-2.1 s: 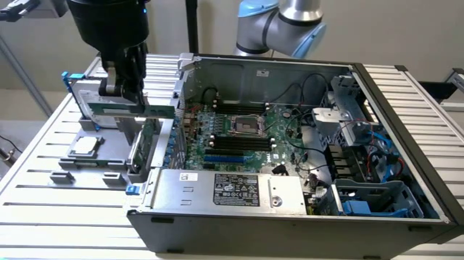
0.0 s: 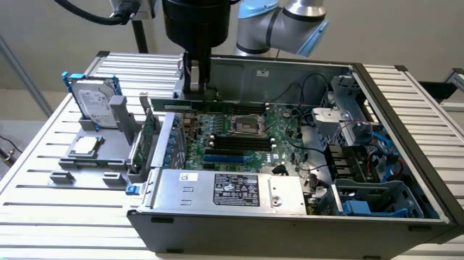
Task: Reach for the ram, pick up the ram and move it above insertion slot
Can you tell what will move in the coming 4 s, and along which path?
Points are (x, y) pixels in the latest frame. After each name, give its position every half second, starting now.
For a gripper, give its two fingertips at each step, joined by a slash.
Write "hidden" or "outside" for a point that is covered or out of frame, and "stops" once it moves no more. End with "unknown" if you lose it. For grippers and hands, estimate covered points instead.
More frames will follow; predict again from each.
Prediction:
green RAM stick: (192, 106) (203, 104) (214, 101) (223, 98) (231, 95) (238, 92) (243, 88) (245, 85) (246, 83)
black robot gripper: (196, 109)/(198, 105) (208, 106)/(209, 102) (220, 104)/(221, 100) (229, 101)/(230, 97) (237, 97)/(237, 94) (245, 94)/(244, 91) (250, 90)/(249, 88) (252, 87)/(250, 84) (253, 85)/(252, 82)

